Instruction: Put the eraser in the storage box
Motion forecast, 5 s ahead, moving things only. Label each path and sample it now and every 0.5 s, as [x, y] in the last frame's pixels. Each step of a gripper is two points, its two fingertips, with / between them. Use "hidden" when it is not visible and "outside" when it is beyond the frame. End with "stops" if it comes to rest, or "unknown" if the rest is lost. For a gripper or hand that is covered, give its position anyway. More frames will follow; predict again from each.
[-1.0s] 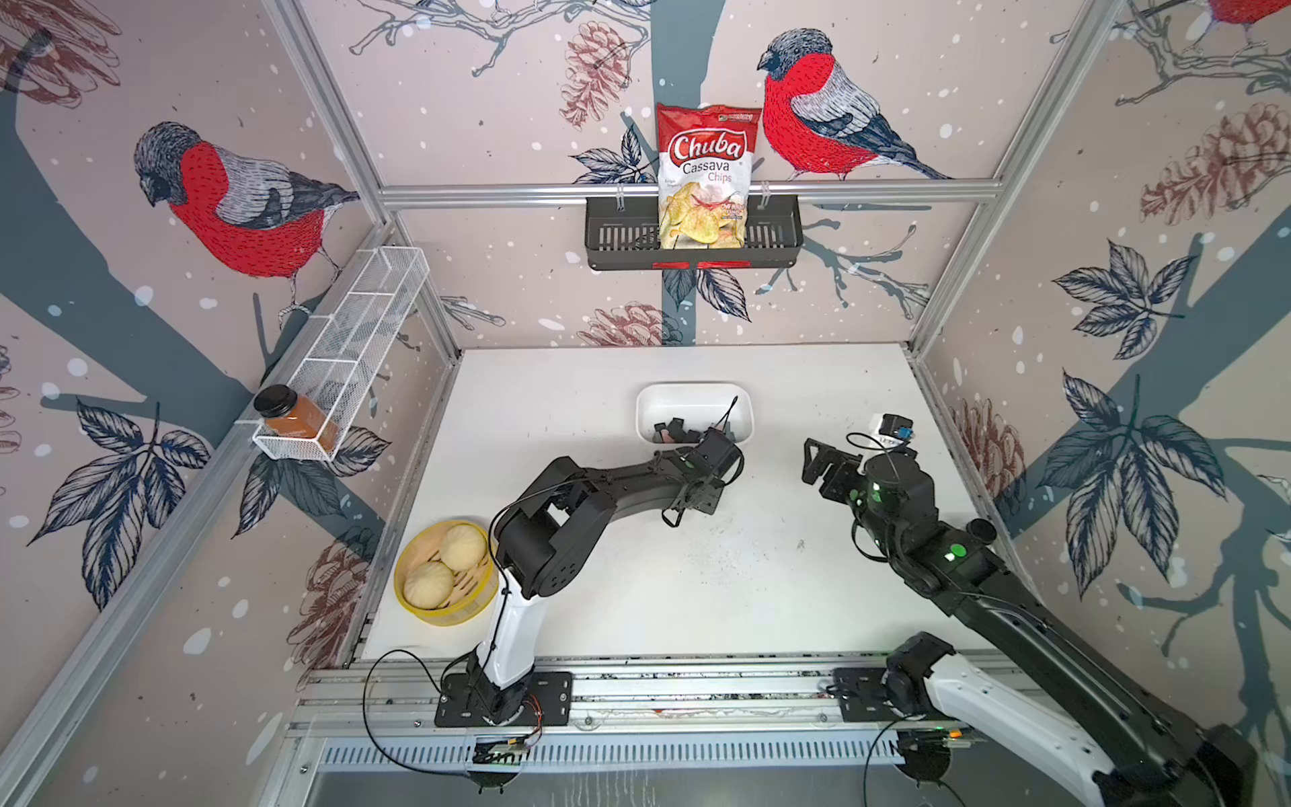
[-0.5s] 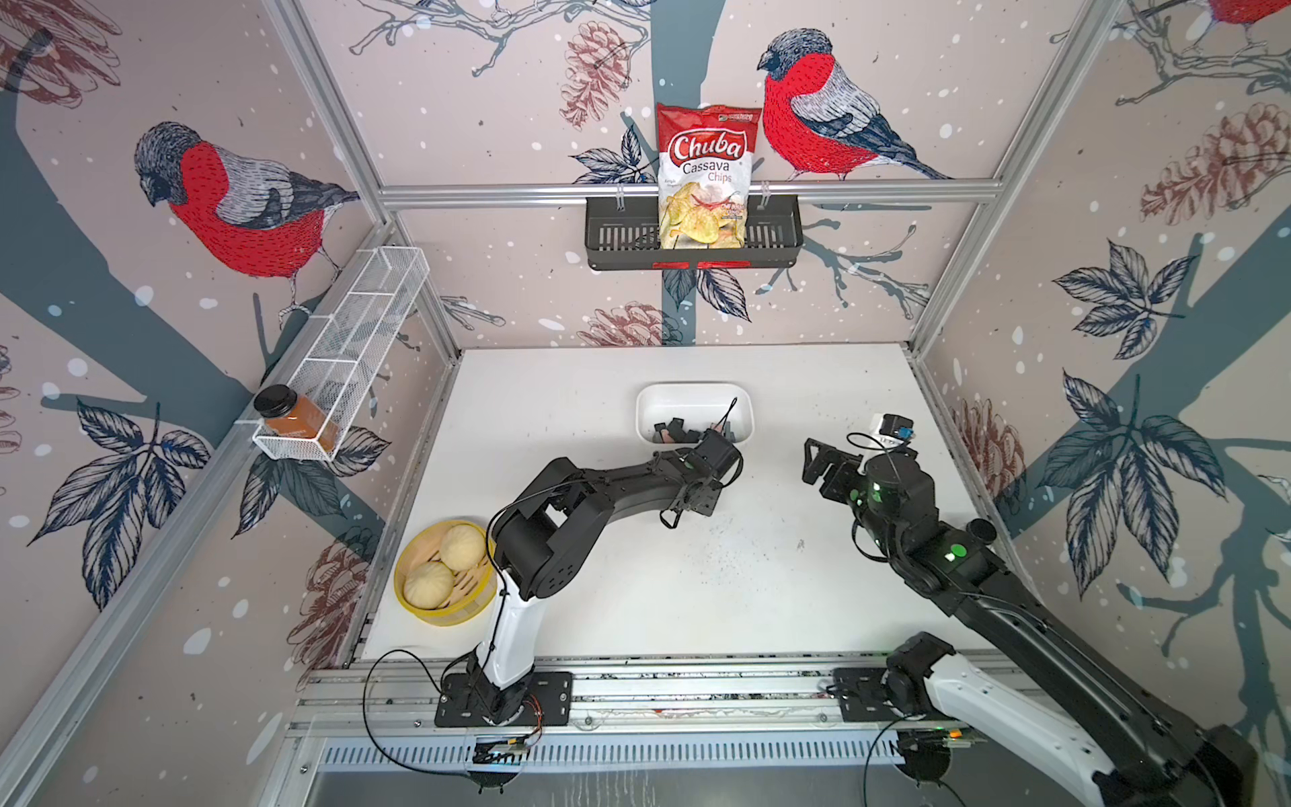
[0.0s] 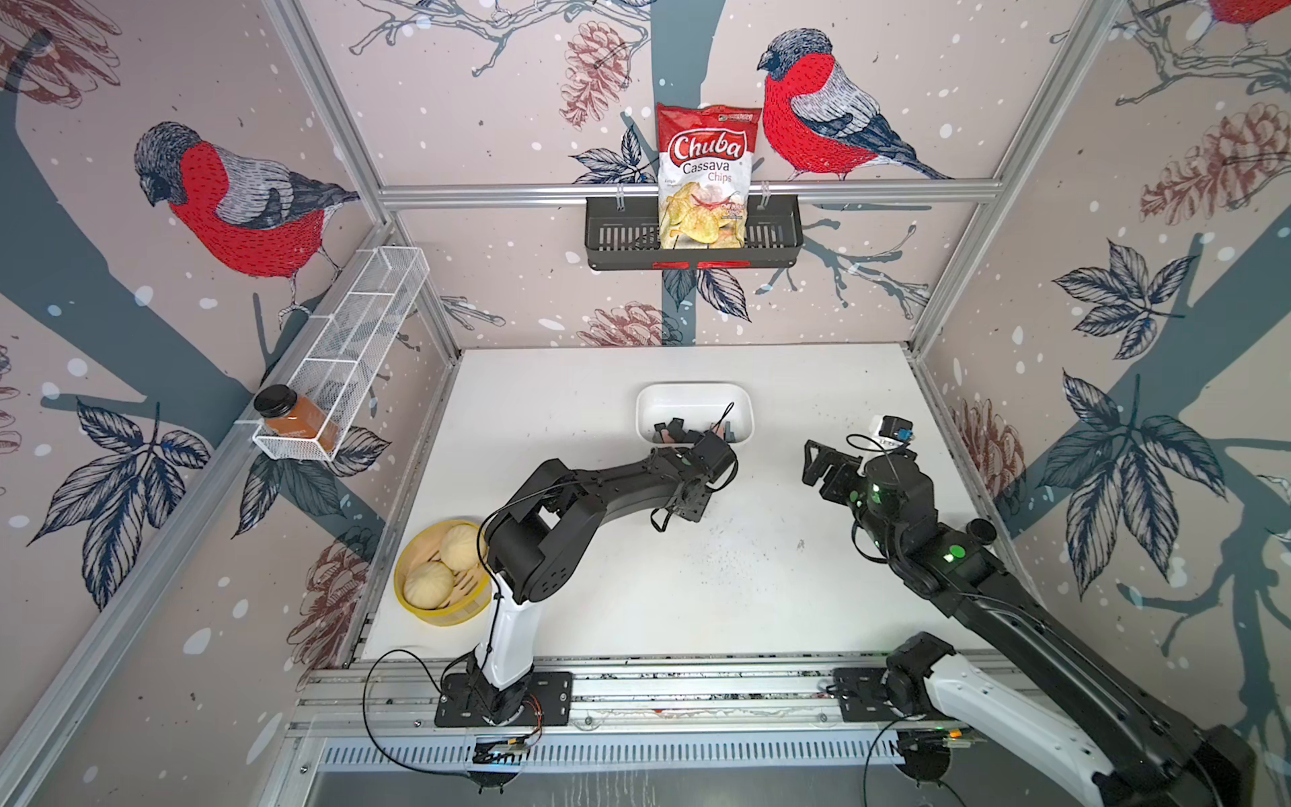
robot's left gripper: [671, 494]/[686, 502] [671, 487]/[686, 495] [670, 490]/[685, 497] [679, 475]/[695, 481] [676, 416]/[693, 422] [677, 414]/[696, 421] [667, 406]/[709, 420] [633, 410]/[681, 419] [573, 427]/[626, 425] [529, 444]/[580, 432] [498, 454]/[548, 438]
robot's right gripper: [808, 443]/[857, 459] [810, 444]/[858, 460] [810, 445]/[858, 461] [809, 445]/[858, 461] [810, 445]/[858, 461] [810, 446]/[858, 462] [810, 447]/[858, 463] [845, 440]/[892, 464] [852, 431]/[904, 453] [877, 431]/[933, 456] [860, 449]/[915, 464]

